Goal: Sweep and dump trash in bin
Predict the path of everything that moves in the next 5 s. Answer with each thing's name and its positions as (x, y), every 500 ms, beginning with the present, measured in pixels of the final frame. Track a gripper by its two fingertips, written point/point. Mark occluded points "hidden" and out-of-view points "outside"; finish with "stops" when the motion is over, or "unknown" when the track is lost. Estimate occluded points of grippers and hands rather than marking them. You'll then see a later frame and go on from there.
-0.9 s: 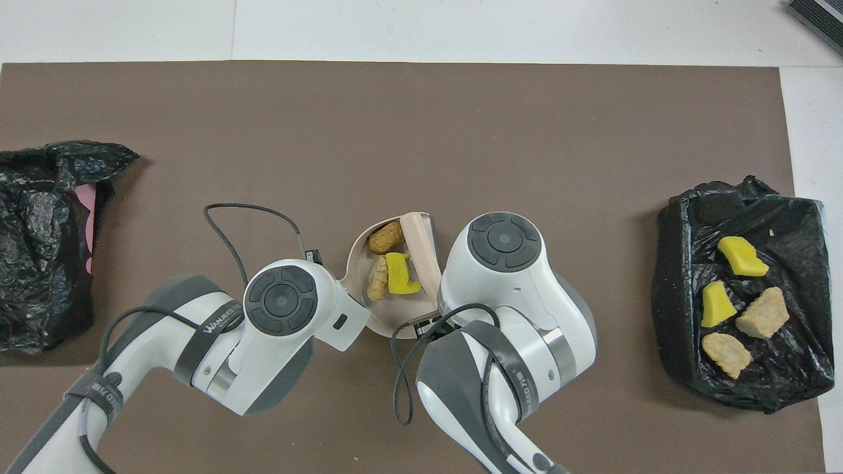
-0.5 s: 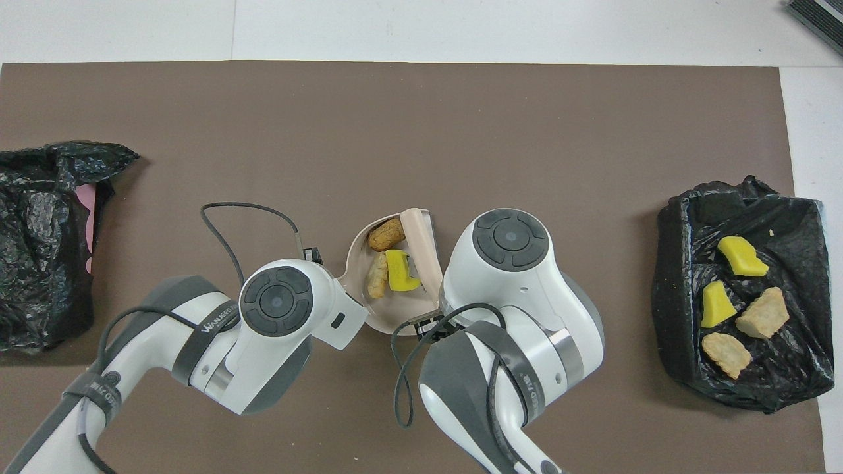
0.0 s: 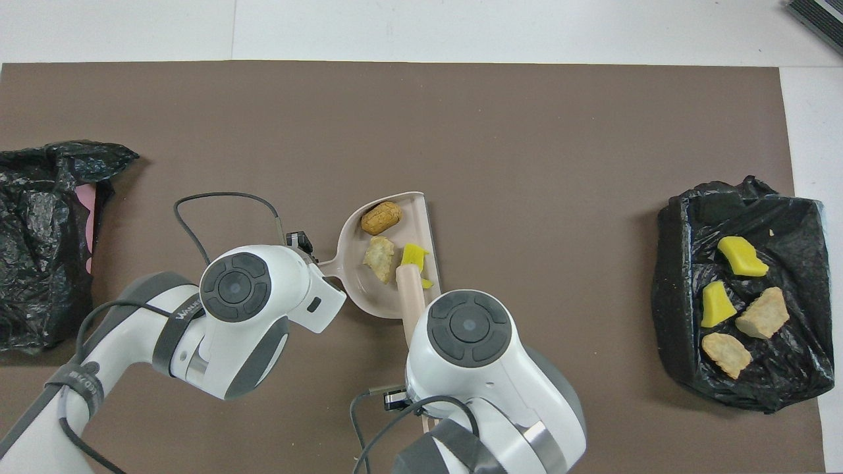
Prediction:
beige dustpan: (371, 257) (308, 227) (238, 212) (140, 211) (26, 232) (8, 240) hidden hidden hidden (3, 250) (93, 225)
beige hand brush: (416, 337) (407, 405) (403, 415) (400, 420) stops
brown nugget: (381, 217) (317, 188) (255, 170) (157, 166) (33, 184) hidden hidden (34, 213) (31, 217) (30, 217) hidden
pale and orange bread piece: (381, 259) (317, 231) (251, 217) (150, 218) (26, 238) hidden hidden (33, 252) stops
yellow sponge piece: (415, 265) (344, 243) (279, 231) (179, 233) (48, 256) (1, 269) hidden (7, 273) (3, 264) hidden hidden
robot's left gripper: (306, 271)/(304, 255) (242, 246)/(240, 229) (131, 221)/(130, 203) (6, 232)/(6, 212) outside outside outside outside outside outside (61, 276)/(47, 259)
robot's right gripper: (425, 418)/(409, 419) outside outside outside (430, 442)/(382, 437) (503, 345)/(448, 323) (639, 271)/(579, 260) (745, 242)/(668, 234) (780, 231)/(700, 220) (789, 247)/(708, 234) (789, 249)/(708, 236)

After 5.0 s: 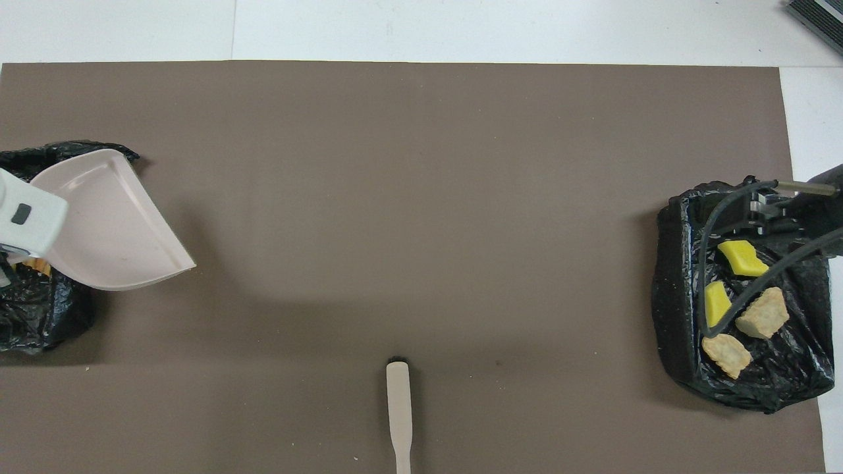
beige dustpan: (97, 224) (204, 229) (272, 228) (409, 232) (420, 234) stops
robot's left gripper: (70, 277)/(56, 260) (221, 285)/(204, 274) (349, 281)/(332, 275) (411, 281)/(395, 278) (391, 249)/(340, 246) (292, 191)/(239, 199) (204, 163)/(146, 165) (127, 179)/(64, 180) (81, 219)/(8, 220) (70, 233)/outside (64, 242)/outside

